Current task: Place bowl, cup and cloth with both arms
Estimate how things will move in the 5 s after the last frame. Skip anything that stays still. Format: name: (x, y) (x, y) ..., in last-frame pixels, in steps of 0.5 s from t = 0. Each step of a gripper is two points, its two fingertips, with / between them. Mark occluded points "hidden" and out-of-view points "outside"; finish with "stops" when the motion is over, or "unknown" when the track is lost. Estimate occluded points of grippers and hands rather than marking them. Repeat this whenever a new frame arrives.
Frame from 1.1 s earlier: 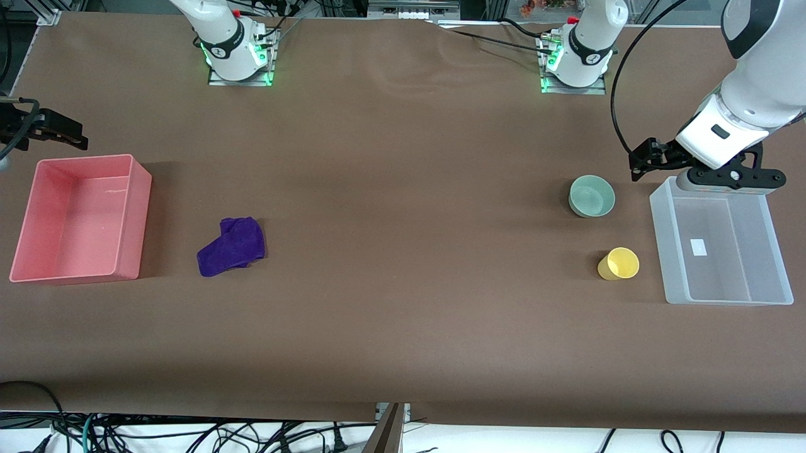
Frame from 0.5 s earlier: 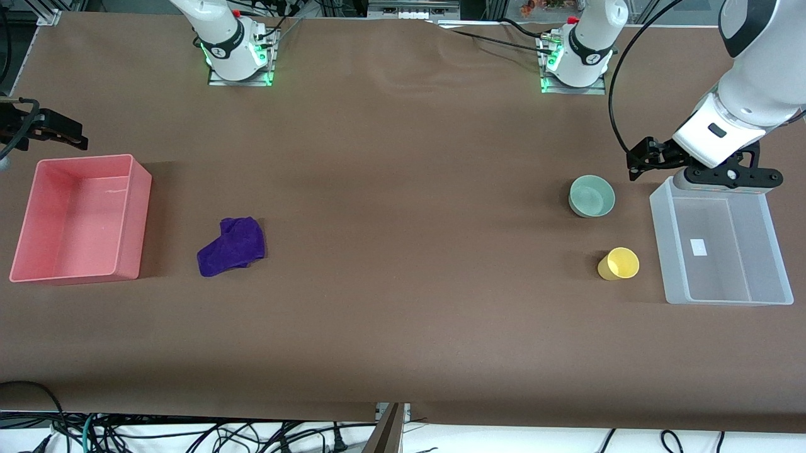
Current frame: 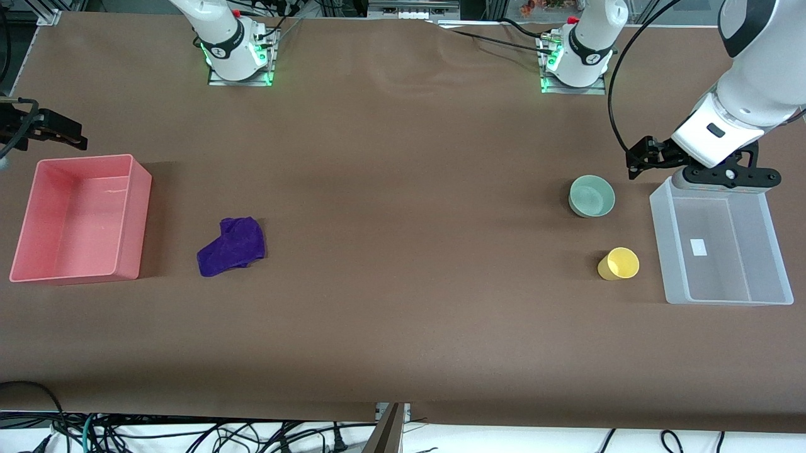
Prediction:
green bowl: (592, 196) (592, 196) (592, 196) (591, 196) (590, 196) (587, 199) (596, 200) (649, 197) (714, 206) (706, 231) (704, 239)
purple cloth: (232, 247) (232, 247) (232, 247) (232, 247) (232, 247) (232, 247) (232, 246) (228, 243) (181, 233) (79, 195) (87, 193)
robot's left gripper: (632, 174)/(681, 177) (622, 170)/(667, 174) (600, 185)/(638, 189) (589, 202)/(622, 210) (595, 205)/(616, 213) (602, 209)/(604, 210) (608, 211)/(609, 211) (675, 211)/(676, 211) (737, 222)/(738, 223) (719, 250)/(720, 251) (715, 253)/(720, 259)
robot's right gripper: (28, 145)/(83, 145) (28, 145)/(83, 145) (30, 148)/(84, 148) (72, 190)/(120, 188) (151, 237)/(189, 236) (201, 251)/(235, 252) (218, 248)/(250, 248) (231, 249)/(243, 248) (180, 240)/(185, 239) (67, 194)/(72, 193) (83, 196)/(86, 195)

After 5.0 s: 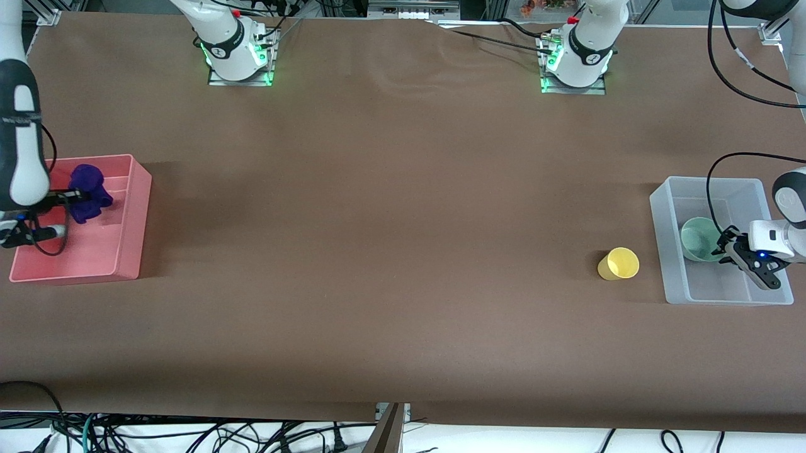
yellow cup: (618, 263) (618, 263) (618, 263) (618, 263) (617, 262) (620, 259) (651, 247) (729, 225) (724, 232) (718, 233) (715, 234)
purple cloth: (87, 193) (97, 203) (102, 212) stops
robot's left gripper: (715, 253)/(721, 259) (719, 243)/(744, 271) (655, 231)/(686, 257) (626, 252)/(653, 272) (626, 265)/(633, 270) (627, 267)/(628, 268) (656, 255)/(657, 255) (758, 232)/(759, 233) (734, 239)/(736, 240) (730, 238)/(753, 253) (722, 219)/(765, 240)
robot's right gripper: (84, 197)/(88, 196) (95, 207)/(102, 206) (53, 216)/(86, 208) (52, 208)/(94, 199) (70, 181)/(117, 175) (40, 160)/(93, 154) (17, 143)/(75, 138) (24, 141)/(81, 137) (25, 142)/(82, 138) (25, 142)/(82, 138) (31, 146)/(87, 141)

